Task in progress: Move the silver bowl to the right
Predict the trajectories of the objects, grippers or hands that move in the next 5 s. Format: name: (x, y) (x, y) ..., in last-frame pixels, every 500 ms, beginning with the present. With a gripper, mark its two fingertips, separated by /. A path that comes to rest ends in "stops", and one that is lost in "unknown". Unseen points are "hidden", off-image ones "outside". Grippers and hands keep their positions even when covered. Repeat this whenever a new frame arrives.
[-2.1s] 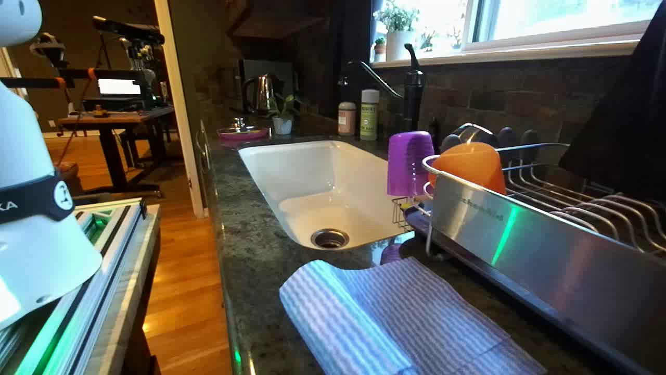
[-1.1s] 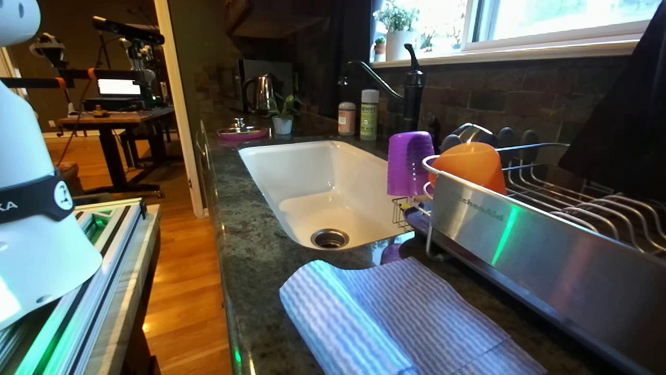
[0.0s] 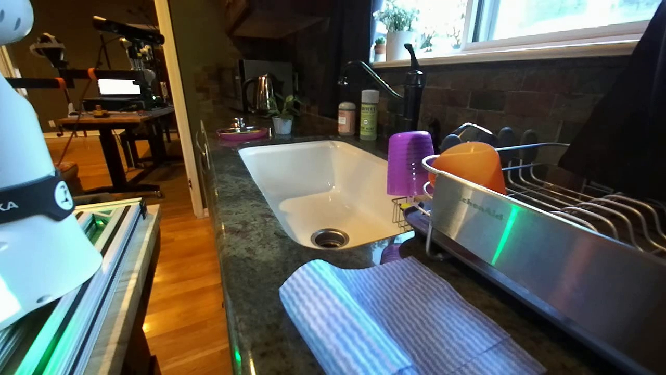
robot gripper: outside outside (448, 34)/(507, 41) (451, 56)/(505, 65) (450, 84)/(501, 95) (449, 113)/(496, 125) (454, 125)/(503, 139) (453, 124)/(503, 137) (451, 128)/(501, 141) (455, 131)/(499, 144) (468, 128)/(493, 136)

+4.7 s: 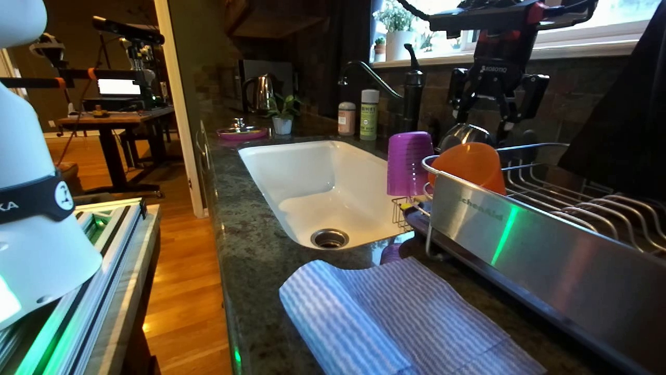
robot gripper: (459, 128)/(499, 142) (475, 128)/(487, 131) (467, 120)/(512, 125) (451, 111)/(517, 115) (434, 122)/(497, 129) (433, 129)/(495, 137) (433, 134)/(496, 143) (434, 139)/(496, 148) (432, 140)/(491, 149) stops

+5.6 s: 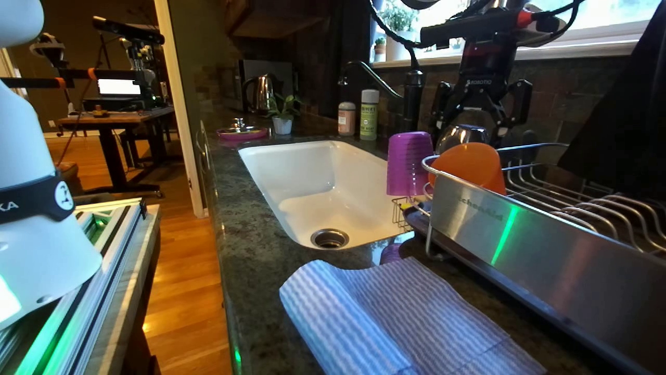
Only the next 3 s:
silver bowl: (462, 145) (464, 129) (480, 92) (527, 105) (574, 119) (577, 160) (580, 202)
robot gripper: (434, 144)/(491, 153) (436, 125)/(495, 134) (454, 87)/(516, 96) (499, 99)/(567, 110) (545, 110)/(618, 125) (557, 136)/(632, 154) (570, 161)/(645, 184)

